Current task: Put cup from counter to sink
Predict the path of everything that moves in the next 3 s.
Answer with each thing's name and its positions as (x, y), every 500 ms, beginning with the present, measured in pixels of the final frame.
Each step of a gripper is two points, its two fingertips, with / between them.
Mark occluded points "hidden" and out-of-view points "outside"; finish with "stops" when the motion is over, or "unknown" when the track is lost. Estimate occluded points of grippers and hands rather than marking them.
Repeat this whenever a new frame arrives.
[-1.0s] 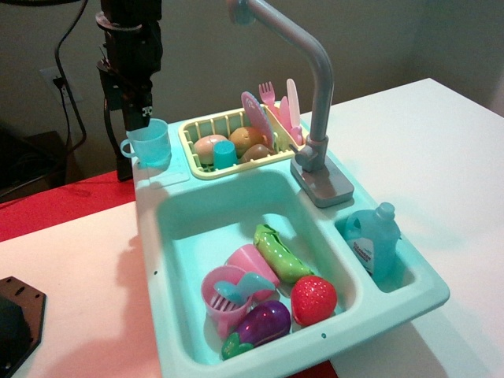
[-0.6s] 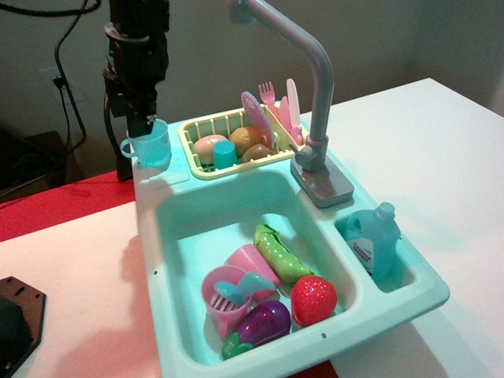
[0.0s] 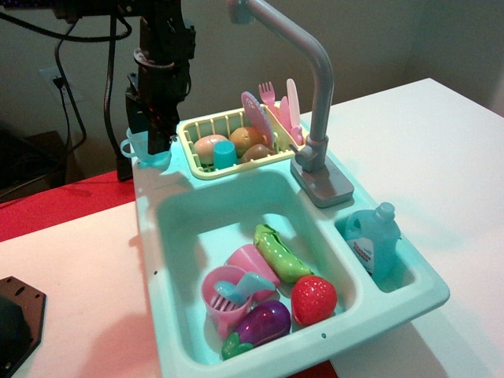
light blue cup with handle: (148, 143) (143, 145) (139, 146) (154, 143) (193, 153) (222, 199) (235, 220)
black robot gripper: (158, 153)/(140, 135) (155, 165)/(141, 149) (149, 161)/(144, 155) (165, 161)/(159, 153) (206, 172)/(199, 164) (234, 219)/(228, 211) (246, 243)/(240, 234)

